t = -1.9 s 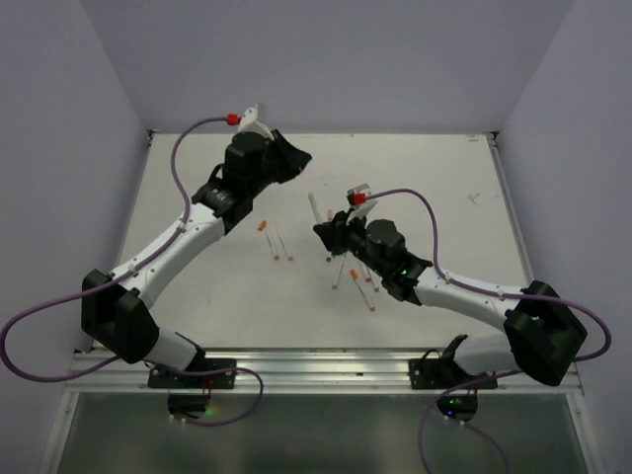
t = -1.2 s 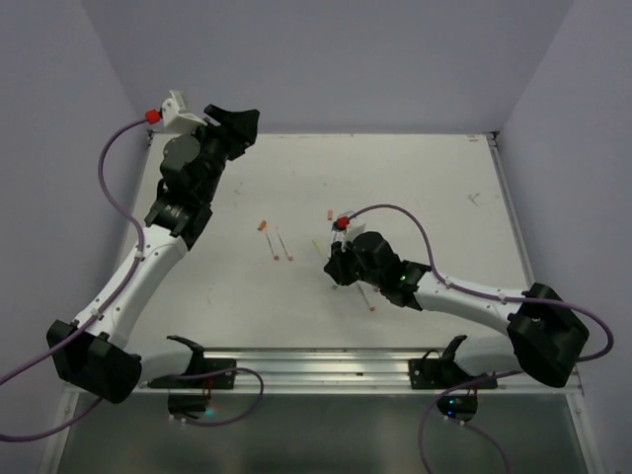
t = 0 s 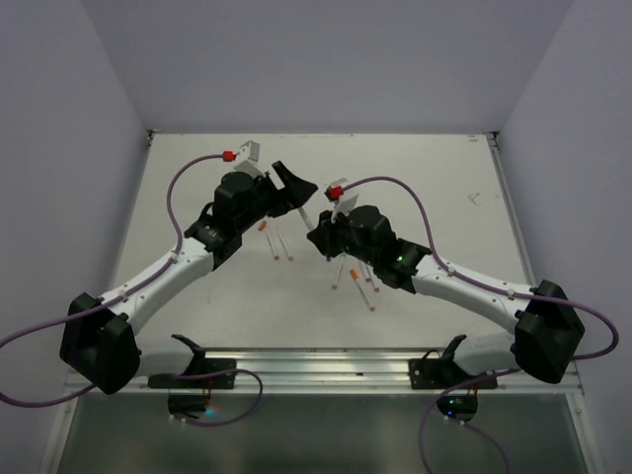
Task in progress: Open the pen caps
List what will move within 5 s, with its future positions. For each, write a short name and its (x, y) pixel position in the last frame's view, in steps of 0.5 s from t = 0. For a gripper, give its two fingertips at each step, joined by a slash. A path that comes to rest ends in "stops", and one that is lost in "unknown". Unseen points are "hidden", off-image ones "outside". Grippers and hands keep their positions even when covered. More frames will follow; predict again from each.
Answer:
white pen with yellow end: (311, 226) (310, 222) (310, 221) (313, 224) (318, 239) (323, 255) (329, 270) (303, 246) hidden hidden hidden
robot's left gripper: (294, 195)/(316, 186) (303, 199)/(316, 193) (309, 195)/(311, 195) (309, 198)/(311, 197) (314, 193)/(316, 192) (275, 117)/(277, 115) (240, 100)/(242, 98) (237, 174)/(239, 173) (244, 199)/(246, 198) (248, 200)/(250, 199) (264, 201)/(266, 200)
robot's right gripper: (310, 234)/(313, 232) (309, 229)/(312, 227) (308, 228)/(311, 226) (311, 233)/(314, 231) (316, 231)/(319, 230) (324, 267)/(327, 265) (328, 278)/(331, 276) (303, 252)/(306, 251) (291, 248)/(294, 247) (286, 246)/(297, 243) (290, 242)/(316, 234)

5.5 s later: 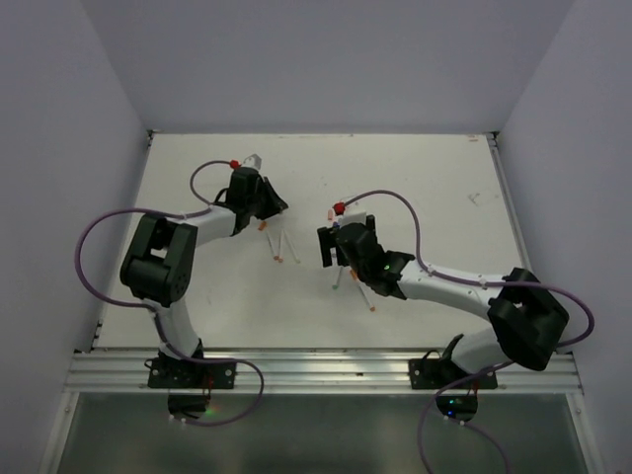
yellow pen cap: (283, 212) (281, 222) (280, 226) (280, 226) (280, 226) (280, 226) (280, 226) (280, 226) hidden hidden hidden
white pen with dark green end: hidden hidden (365, 245) (365, 245) (365, 245) (367, 244) (361, 239) (351, 234) (342, 229) (336, 231) (336, 231)
dark green pen cap: hidden hidden (358, 230) (358, 230) hidden (358, 230) (351, 225) (343, 218) (335, 212) hidden hidden
robot's left gripper: (284, 207)/(286, 206) (278, 218)/(283, 216) (268, 213)/(284, 207) (229, 173)/(261, 164) (197, 207)/(234, 202) (197, 211)/(234, 208) (218, 213)/(253, 212) (277, 211)/(302, 204) (314, 206)/(339, 201) (329, 208)/(343, 205) (334, 206)/(337, 205)
robot's right gripper: (325, 246)/(354, 237) (341, 255)/(371, 246) (355, 251)/(387, 244) (374, 240)/(403, 237) (369, 249)/(387, 246) (366, 251)/(380, 248) (383, 246)/(384, 246) (363, 226)/(363, 226) (340, 233)/(341, 233) (335, 235)/(335, 235) (334, 234)/(335, 234)

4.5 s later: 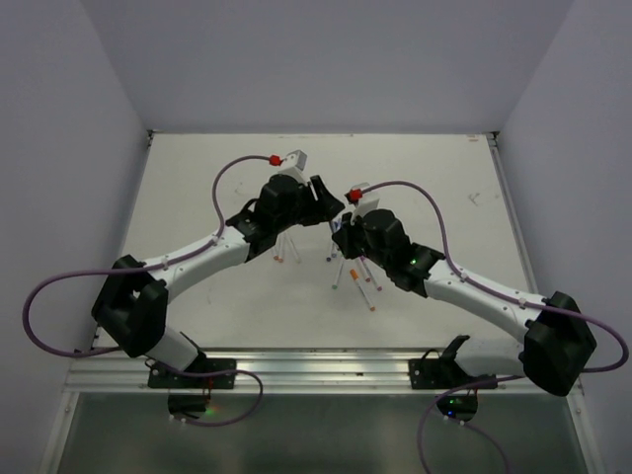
white pen with dark green end: (336, 231) (336, 231) (333, 231) (335, 228) (335, 227) (335, 227) (335, 226) (337, 234) (346, 266) (323, 246) (301, 240)
robot's left gripper: (328, 208)/(343, 205) (334, 206)/(337, 205) (335, 208)/(337, 207) (335, 202)/(337, 202) (333, 203)/(339, 202) (332, 201)/(338, 200) (334, 199)/(336, 198) (330, 195)/(332, 194) (273, 100)/(276, 97) (257, 148)/(260, 146) (251, 213)/(255, 212)
robot's right gripper: (335, 235)/(335, 235) (334, 234)/(335, 234) (327, 238)/(336, 234) (329, 237)/(332, 235) (330, 237)/(333, 235) (330, 237)/(333, 236) (330, 238)/(333, 236) (330, 238)/(333, 236) (341, 276)/(344, 275) (323, 258)/(326, 257) (302, 253)/(305, 251)

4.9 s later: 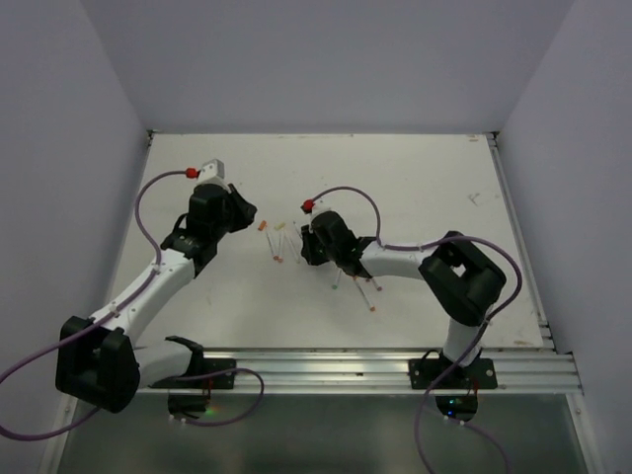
robot's left gripper: (251, 209)/(254, 208) (252, 218)/(256, 217) (255, 225)/(258, 224) (256, 232)/(259, 230) (253, 235)/(263, 231) (230, 206)/(260, 196) (204, 202)/(239, 194) (208, 208)/(243, 201) (209, 210)/(243, 203) stops
robot's right gripper: (303, 252)/(306, 251) (296, 250)/(303, 248) (293, 251)/(307, 247) (311, 233)/(337, 226) (359, 249)/(387, 244) (343, 241)/(365, 238) (338, 247)/(355, 245) (336, 242)/(353, 240) (333, 237)/(348, 235) (339, 240)/(350, 239) (345, 234)/(349, 233)

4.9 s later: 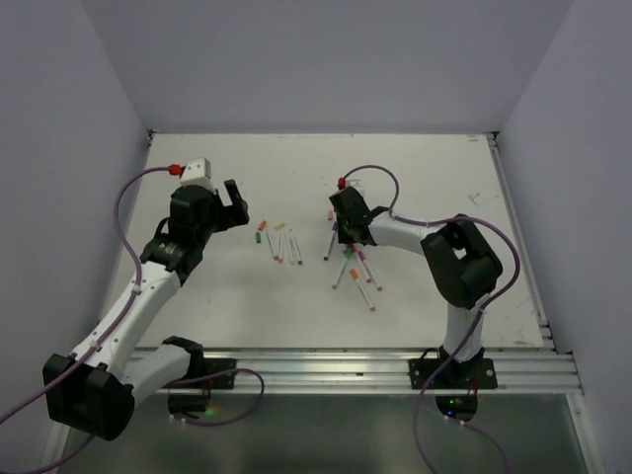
white pen with light blue cap: hidden hidden (333, 211) (315, 218) (310, 218) stops
robot's left gripper: (211, 210)/(245, 204) (228, 212)/(260, 205) (267, 199)/(292, 190) (297, 204)/(314, 197) (308, 199)/(310, 198) (308, 196)/(310, 195) (307, 196)/(309, 195) (307, 198)/(310, 198) (301, 195)/(312, 191) stops
robot's right gripper: (344, 236)/(351, 235) (347, 228)/(350, 227) (329, 205)/(332, 204) (312, 217)/(315, 215) (308, 219)/(311, 218) (304, 227)/(315, 222) (304, 231)/(313, 226) stops

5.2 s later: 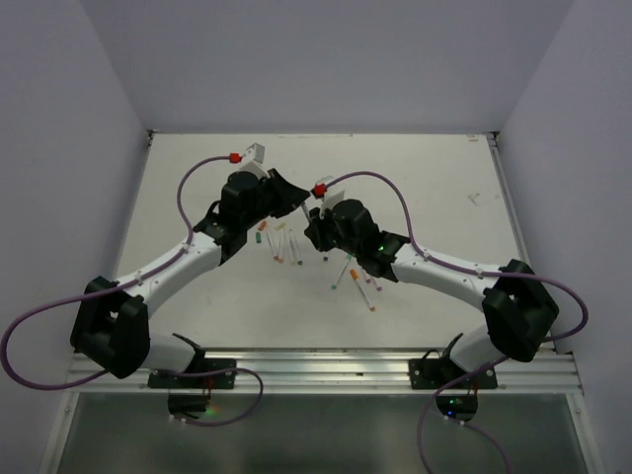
white pen with light blue cap: (309, 218) (312, 216) (310, 203) (306, 192) (319, 261) (311, 241) (310, 227) stops
robot's left gripper: (305, 194)/(308, 193) (307, 190)/(310, 189) (303, 173)/(306, 172) (301, 166)/(304, 164) (220, 32)/(220, 32) (233, 134)/(253, 121) (283, 197)/(301, 187) (302, 205)/(314, 198) (303, 203)/(312, 199) (307, 199)/(310, 198) (312, 202)/(315, 201)
robot's right gripper: (307, 231)/(310, 229) (308, 232)/(311, 230) (306, 219)/(310, 217) (305, 215)/(308, 214) (326, 284)/(328, 283) (314, 258)/(317, 256) (309, 238)/(312, 236) stops

